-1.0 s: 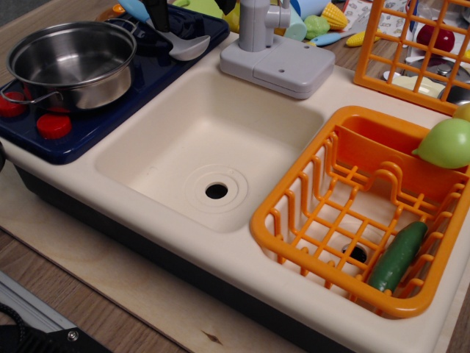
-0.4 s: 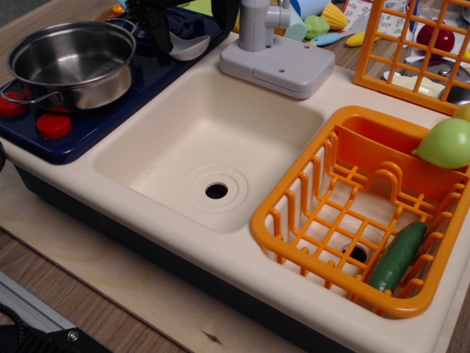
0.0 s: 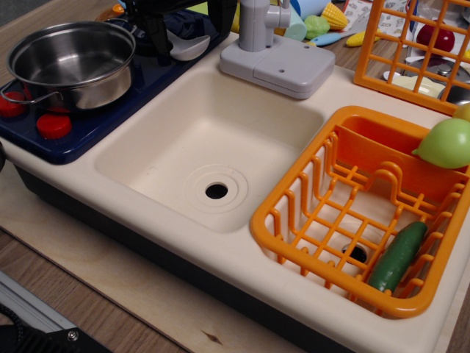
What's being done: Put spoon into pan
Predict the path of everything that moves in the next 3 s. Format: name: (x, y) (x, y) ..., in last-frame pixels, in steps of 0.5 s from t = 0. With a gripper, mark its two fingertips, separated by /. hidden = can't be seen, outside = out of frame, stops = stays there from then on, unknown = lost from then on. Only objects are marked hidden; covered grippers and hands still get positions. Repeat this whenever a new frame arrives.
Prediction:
grey spoon with blue handle: (164, 30) (163, 31) (162, 31) (162, 12) hidden hidden (91, 22)
steel pan: (73, 65) (67, 56) (71, 61) (72, 64) stops
black robot gripper: (163, 54)/(224, 35) (157, 59)/(215, 39) (156, 59)/(206, 40) (156, 29)/(207, 15) (149, 7)/(203, 0) (113, 15)/(173, 4) (74, 43)/(141, 23)

